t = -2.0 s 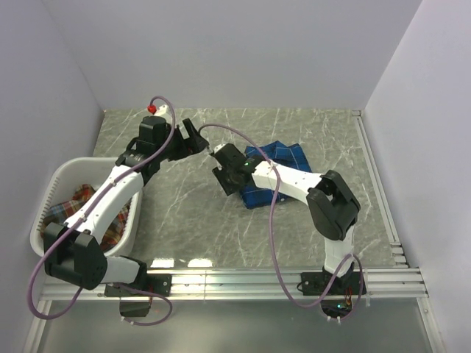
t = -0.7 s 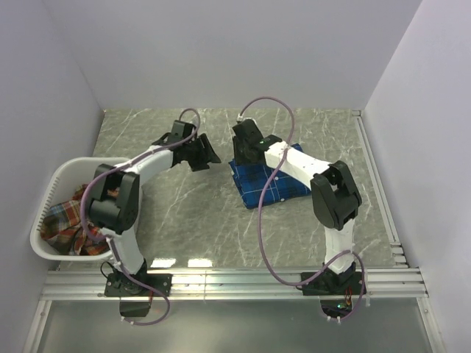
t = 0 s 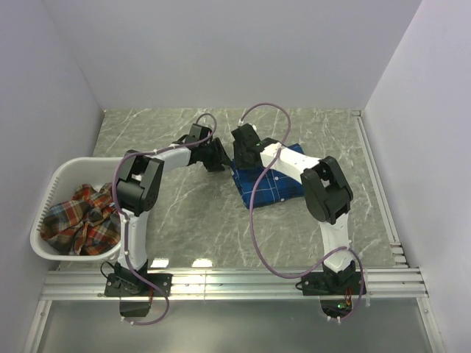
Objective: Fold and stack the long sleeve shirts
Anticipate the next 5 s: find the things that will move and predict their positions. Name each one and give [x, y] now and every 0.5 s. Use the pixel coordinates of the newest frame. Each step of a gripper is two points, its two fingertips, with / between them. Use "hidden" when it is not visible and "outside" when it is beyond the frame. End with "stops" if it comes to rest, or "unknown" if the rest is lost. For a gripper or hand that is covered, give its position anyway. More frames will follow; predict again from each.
robot's left gripper: [225, 169]/[232, 165] [231, 167]/[232, 167] [232, 167]/[232, 167] [233, 167]/[233, 167] [233, 167]/[233, 167] [219, 167]/[228, 162] [218, 161]/[225, 157] [242, 172]/[242, 172] [241, 170]/[241, 170] [240, 169]/[240, 169] [227, 163]/[238, 158]
robot's right gripper: [238, 167]/[244, 166] [236, 166]/[243, 165] [238, 168]/[240, 168] [237, 164]/[237, 164] [231, 167]/[231, 167] [227, 158]/[236, 157] [246, 177]/[253, 179] [240, 198]/[245, 201] [255, 189]/[260, 192] [301, 185]/[304, 190] [308, 173]/[314, 184]

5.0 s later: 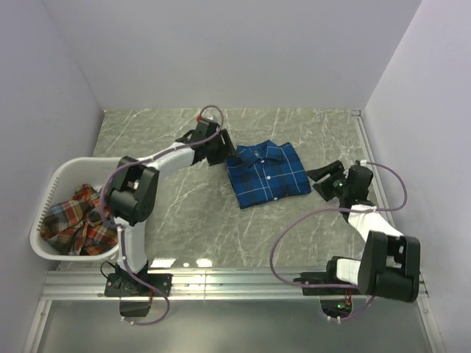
blue plaid folded shirt: [268, 174] [267, 174] [267, 171] [266, 167] [266, 156] [267, 146] [253, 141] [234, 143] [234, 143] [219, 143] [197, 143]
robot's left gripper: [225, 161]/[238, 156] [175, 137]/[198, 127] [154, 145]/[177, 135] [150, 144]/[173, 134] [149, 145]/[171, 134] [147, 144]/[170, 134] [152, 147]/[174, 136] [179, 160]/[197, 148] [195, 157]/[208, 149] [197, 150]/[197, 150] [137, 144]/[152, 137]
robot's right gripper: [307, 172]/[313, 184] [277, 192]/[284, 208] [270, 189]/[273, 203] [269, 185]/[269, 185] [282, 165]/[282, 165] [292, 156]/[292, 156] [239, 149]/[240, 159] [239, 149]/[246, 164] [260, 163]/[271, 172] [262, 172]/[274, 179] [263, 177]/[276, 184]

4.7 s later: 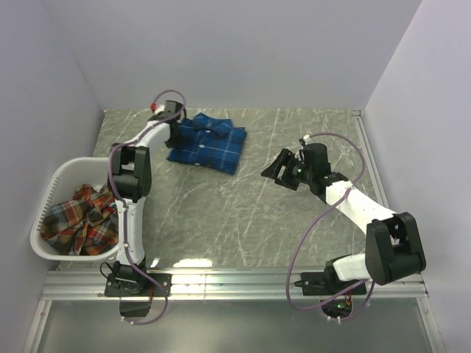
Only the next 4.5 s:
blue plaid folded shirt: [208, 143] [191, 143] [176, 142] [165, 139] [146, 135] [128, 131] stops
robot's left gripper: [175, 146]/[175, 146] [148, 135]/[168, 129] [210, 146]/[228, 150] [199, 146]/[210, 149] [158, 139]/[165, 139] [156, 131]/[164, 130] [146, 128]/[163, 125] [143, 87]/[167, 77] [92, 143]/[121, 129] [68, 203]/[94, 185]
robot's right gripper: [262, 173]/[275, 181] [263, 177]/[276, 184] [264, 176]/[277, 183] [267, 175]/[279, 182] [267, 177]/[280, 183] [268, 178]/[281, 185] [270, 178]/[284, 184] [295, 155]/[314, 162] [348, 155]/[375, 166] [349, 176]/[374, 186]

